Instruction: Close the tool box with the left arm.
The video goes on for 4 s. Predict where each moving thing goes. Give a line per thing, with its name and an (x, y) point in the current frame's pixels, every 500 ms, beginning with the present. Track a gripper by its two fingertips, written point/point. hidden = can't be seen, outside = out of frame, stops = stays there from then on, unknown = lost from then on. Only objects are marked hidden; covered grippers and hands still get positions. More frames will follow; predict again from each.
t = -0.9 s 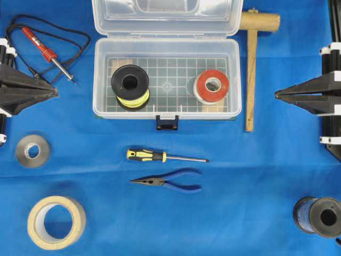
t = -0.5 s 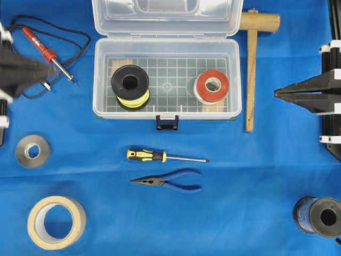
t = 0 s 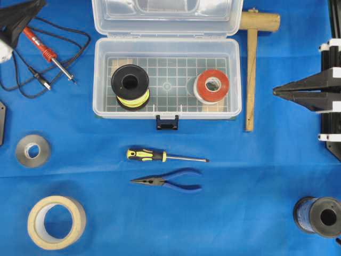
clear plastic tool box: (167, 60) (167, 60) (167, 60) (167, 60) (168, 63) (168, 67) (168, 72) stops
robot's left gripper: outside/(42, 0) outside outside outside outside/(143, 15) (121, 97)/(124, 135) (100, 119)/(93, 163) (44, 102)/(29, 150) (41, 112)/(28, 154)

